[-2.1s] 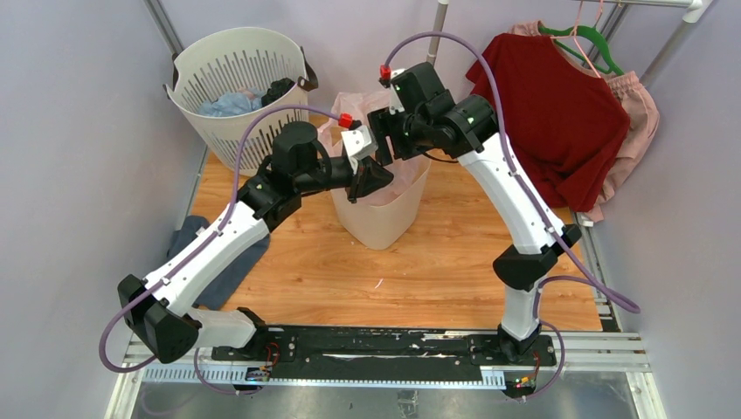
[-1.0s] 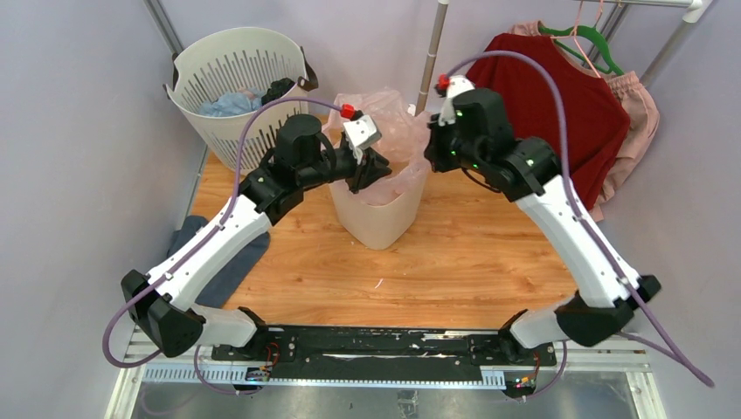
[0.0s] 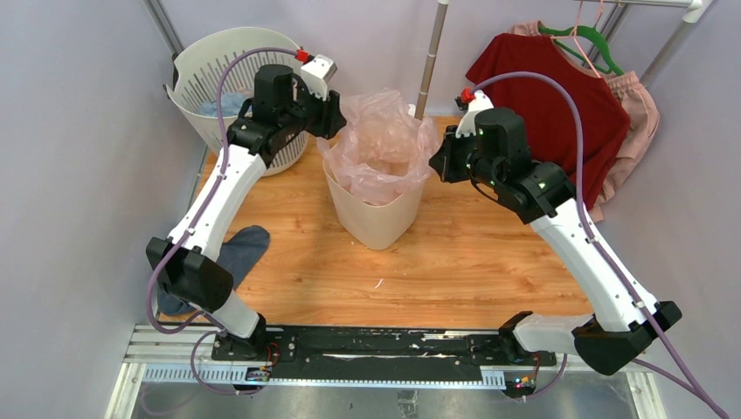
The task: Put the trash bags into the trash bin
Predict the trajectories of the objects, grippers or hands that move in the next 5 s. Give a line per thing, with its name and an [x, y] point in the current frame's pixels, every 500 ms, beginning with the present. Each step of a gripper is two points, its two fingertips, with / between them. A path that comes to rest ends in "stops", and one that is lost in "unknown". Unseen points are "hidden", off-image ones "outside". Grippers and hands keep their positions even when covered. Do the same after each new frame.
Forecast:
pink translucent trash bag: [379, 146] [379, 146] [380, 146] [379, 146] [379, 148] [378, 154] [375, 165] [375, 166] [377, 164] stops
robot's left gripper: [332, 114]/[346, 121] [312, 115]/[336, 126] [311, 132]/[334, 142] [323, 146]/[323, 146] [301, 147]/[301, 147] [290, 163]/[291, 163] [289, 178]/[289, 178] [290, 178]/[291, 178] [296, 174]/[301, 174] [302, 158]/[308, 160] [304, 141]/[310, 143]
robot's right gripper: [432, 160]/[432, 160] [431, 163]/[431, 163] [432, 163]/[432, 163] [433, 165]/[433, 165] [444, 171]/[444, 171] [468, 181]/[468, 181] [464, 193]/[464, 193] [457, 193]/[457, 193] [453, 182]/[476, 183] [444, 159]/[468, 150] [435, 142]/[450, 137]

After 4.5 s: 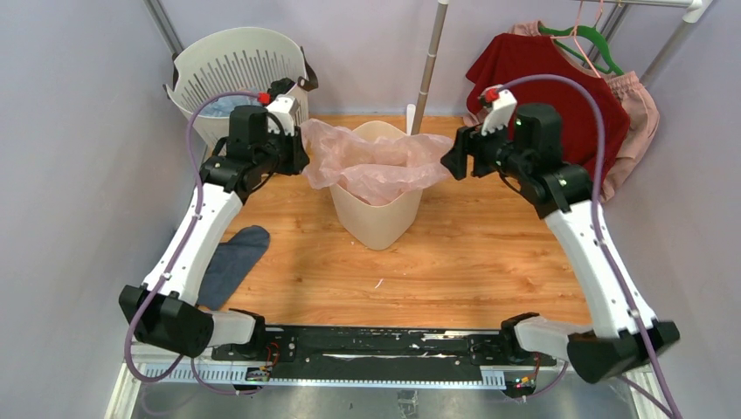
robot's left gripper: [302, 158]/[309, 159] [304, 141]/[310, 142] [311, 133]/[314, 134] [300, 136]/[303, 137] [297, 149]/[300, 149] [295, 165]/[298, 166] [293, 169]/[297, 169] [301, 183]/[304, 183] stops
robot's right gripper: [442, 159]/[466, 150] [435, 142]/[450, 136] [441, 135]/[441, 135] [444, 133]/[444, 133] [448, 144]/[448, 144] [448, 157]/[448, 157] [453, 169]/[453, 169] [455, 178]/[471, 179] [443, 132]/[457, 133] [423, 134]/[435, 135] [411, 143]/[420, 141]

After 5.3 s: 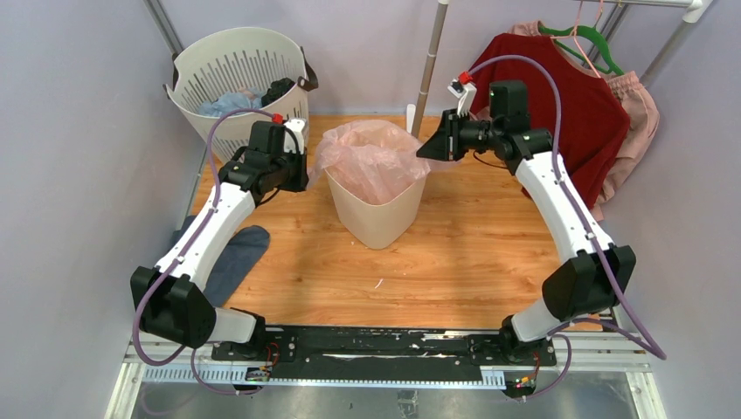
robot's right gripper: [417, 153]/[418, 152] [423, 175]/[423, 175] [419, 218]/[419, 218] [425, 218]/[425, 218] [424, 208]/[424, 208] [424, 202]/[424, 202] [424, 204]/[424, 204] [433, 202]/[433, 202] [425, 204]/[425, 204] [428, 204]/[428, 204] [434, 206]/[434, 206]

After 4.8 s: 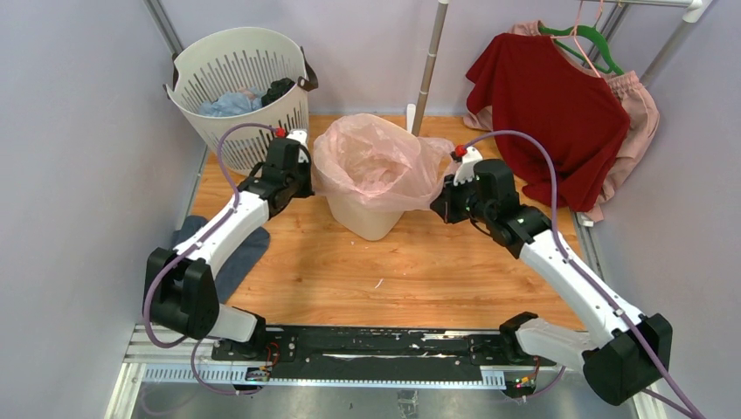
pink translucent trash bag: [379, 163] [377, 170] [376, 171] [375, 172] [376, 173] [377, 173] [377, 174] [380, 175] [382, 179] [381, 188] [379, 192]
beige trash bin: [368, 177] [365, 182] [365, 183] [365, 184] [365, 184] [365, 184] [365, 184] [367, 181] [369, 180] [365, 190] [363, 193]
grey-blue cloth: [218, 263] [218, 263] [219, 264] [220, 266] [217, 266] [210, 264] [204, 265] [203, 266] [204, 265] [209, 263] [215, 262]
robot's left gripper: [306, 185]/[308, 185] [301, 187]/[304, 187] [297, 178]/[308, 179] [282, 172]/[297, 173] [311, 134]/[325, 137] [391, 175]/[402, 184] [391, 180]/[402, 188] [406, 186]/[407, 187] [390, 194]/[391, 195] [386, 198]/[387, 199] [356, 200]/[368, 210]
robot's right gripper: [433, 205]/[433, 205] [433, 210]/[434, 210] [430, 197]/[452, 190] [426, 159]/[448, 154] [429, 139]/[454, 136] [442, 155]/[465, 153] [434, 152]/[456, 150] [433, 153]/[439, 153] [442, 179]/[442, 179] [443, 200]/[444, 200] [450, 187]/[461, 186]

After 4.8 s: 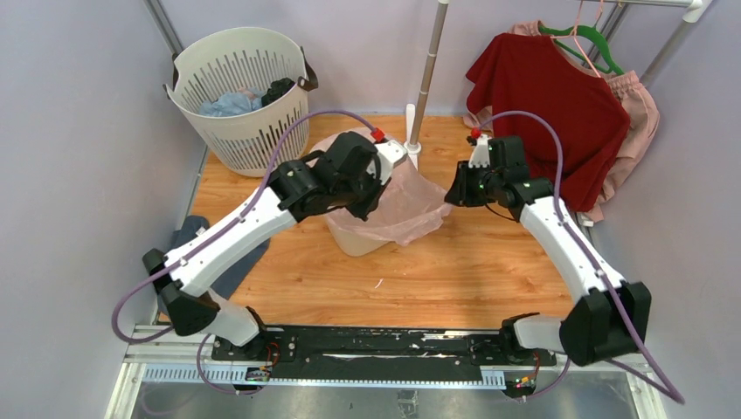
pink translucent trash bag: [380, 191] [378, 194] [376, 194] [374, 194] [367, 199] [352, 210] [334, 219] [326, 221] stops
beige trash bin: [364, 192] [362, 193] [360, 193] [358, 192] [354, 195] [345, 203] [330, 212] [321, 216] stops
robot's left gripper: [374, 203]/[377, 206] [360, 199]/[373, 210] [393, 170]/[407, 181] [398, 177]/[407, 183] [395, 192]/[398, 195] [364, 214]/[370, 219] [335, 232]/[344, 239] [340, 234]/[349, 240] [331, 216]/[351, 231] [344, 173]/[366, 186] [342, 175]/[364, 184]
robot's right gripper: [446, 198]/[451, 198] [451, 187]/[463, 186] [451, 185]/[463, 184] [452, 184]/[464, 184] [452, 186]/[464, 186] [445, 188]/[455, 188] [419, 178]/[425, 178] [387, 177]/[393, 178] [380, 174]/[385, 176] [382, 181]/[389, 182] [389, 181]/[396, 182]

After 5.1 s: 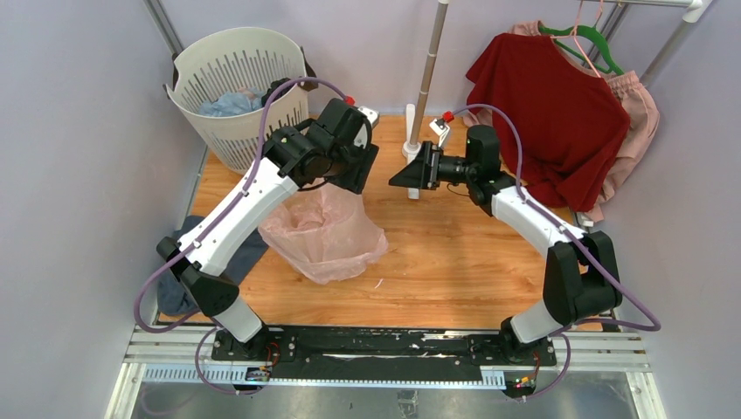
pink translucent trash bag: [321, 223] [322, 223] [321, 192] [342, 212] [342, 213] [342, 213] [343, 213] [344, 217] [345, 221] [345, 217] [347, 215]
beige trash bin: [317, 216] [318, 216] [324, 187] [349, 210] [350, 208] [350, 206] [351, 207] [349, 209] [348, 212] [349, 208] [351, 206]
robot's left gripper: [343, 175]/[363, 184] [347, 185]/[364, 192] [364, 195]/[366, 196] [375, 208]/[378, 209] [377, 224]/[382, 229] [378, 224]/[383, 229] [380, 223]/[386, 229] [377, 221]/[384, 227] [376, 219]/[383, 226] [381, 217]/[387, 223] [389, 214]/[392, 217]
robot's right gripper: [390, 181]/[397, 183] [396, 183]/[403, 185] [403, 183]/[409, 185] [413, 186]/[420, 185] [412, 194]/[418, 196] [402, 199]/[407, 201] [398, 199]/[399, 199] [400, 200]/[400, 200] [399, 210]/[399, 210] [393, 216]/[393, 216] [397, 217]/[397, 217]

